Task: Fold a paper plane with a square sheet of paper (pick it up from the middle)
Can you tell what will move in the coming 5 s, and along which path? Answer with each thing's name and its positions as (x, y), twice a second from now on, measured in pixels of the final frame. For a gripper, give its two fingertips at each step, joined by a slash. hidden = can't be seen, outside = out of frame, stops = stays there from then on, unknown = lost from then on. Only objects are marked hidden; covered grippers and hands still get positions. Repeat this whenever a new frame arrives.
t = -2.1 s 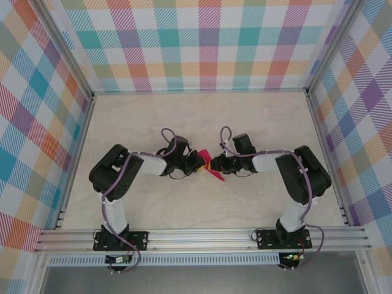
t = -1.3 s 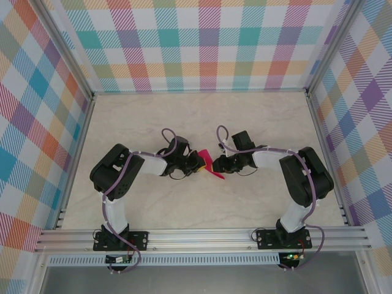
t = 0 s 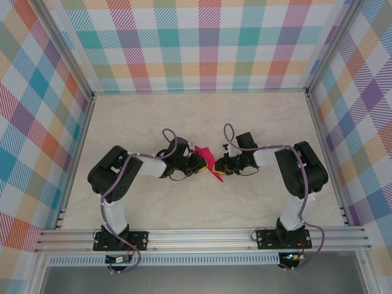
robot's right gripper: (213, 170)/(214, 171) (212, 172)/(213, 173) (212, 172)/(213, 173) (212, 171)/(214, 173) (214, 174)/(215, 175) (217, 176)/(218, 177) (217, 179)/(219, 180) (215, 172)/(217, 173) (212, 176)/(213, 176) (213, 176)/(214, 176) (213, 180)/(214, 180)

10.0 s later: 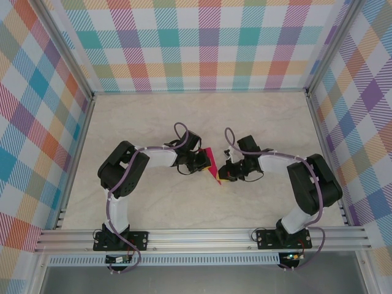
robot's left gripper: (209, 166)/(209, 166) (209, 166)/(209, 166) (206, 159)/(209, 158) (209, 160)/(211, 160) (208, 162)/(210, 162) (205, 157)/(207, 156) (194, 145)/(198, 144) (207, 146)/(208, 145) (210, 156)/(210, 155) (197, 144)/(198, 144) (202, 145)/(204, 145)

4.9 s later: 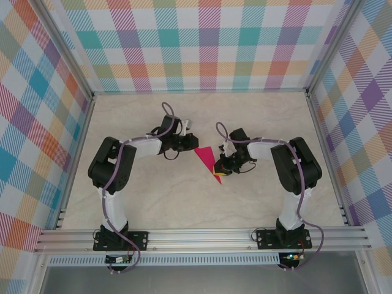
red folded paper plane: (209, 161) (209, 161) (209, 161) (209, 161) (208, 160) (208, 160) (208, 160) (208, 160) (208, 160) (212, 158) (217, 155)
robot's left gripper: (198, 145)/(200, 145) (206, 152)/(206, 152) (205, 153)/(205, 153) (205, 153)/(205, 153) (204, 153)/(205, 153) (197, 144)/(207, 142) (198, 149)/(216, 148) (199, 159)/(214, 158) (196, 163)/(206, 162) (202, 158)/(202, 158) (212, 148)/(212, 148)
robot's right gripper: (214, 174)/(215, 174) (213, 172)/(214, 172) (207, 160)/(208, 160) (208, 170)/(209, 170) (220, 187)/(220, 187) (219, 151)/(231, 154) (234, 147)/(251, 156) (244, 150)/(262, 160) (242, 151)/(259, 162) (239, 151)/(255, 162) (234, 145)/(247, 154)

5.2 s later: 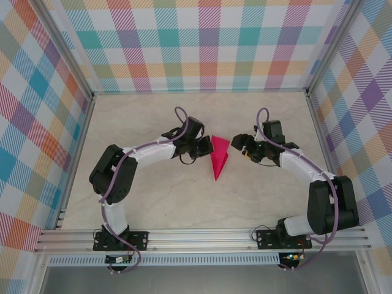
red folded paper plane: (219, 154) (214, 160) (213, 160) (213, 160) (213, 160) (213, 160) (213, 160) (214, 159) (220, 157) (218, 155) (211, 141)
robot's left gripper: (212, 151)/(212, 151) (206, 158)/(206, 158) (206, 158)/(206, 158) (206, 158)/(206, 158) (206, 158)/(206, 158) (205, 158)/(206, 158) (205, 158)/(206, 158) (193, 159)/(204, 153) (168, 158)/(188, 151) (167, 159)/(186, 151) (161, 158)/(181, 150)
robot's right gripper: (232, 144)/(242, 152) (218, 154)/(224, 158) (213, 159)/(221, 161) (211, 164)/(220, 167) (208, 169)/(219, 171) (207, 170)/(218, 172) (211, 171)/(217, 172) (214, 168)/(217, 169) (220, 165)/(223, 165) (221, 168)/(224, 168) (216, 153)/(217, 153)

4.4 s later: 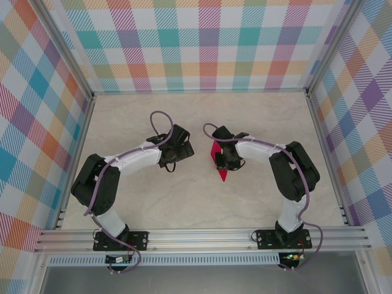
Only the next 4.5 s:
red folded paper plane: (220, 157) (213, 144) (207, 133) (207, 132) stops
robot's left gripper: (167, 159)/(186, 151) (163, 159)/(183, 151) (154, 162)/(174, 152) (153, 163)/(173, 153) (152, 163)/(172, 154) (135, 143)/(157, 134) (108, 147)/(130, 139) (113, 151)/(134, 145) (127, 147)/(147, 146) (127, 145)/(147, 144)
robot's right gripper: (220, 168)/(224, 168) (219, 160)/(221, 160) (210, 142)/(211, 142) (209, 140)/(212, 140) (208, 140)/(212, 140) (210, 112)/(228, 115) (260, 129)/(283, 133) (265, 139)/(286, 142) (260, 139)/(281, 140) (259, 140)/(279, 141)

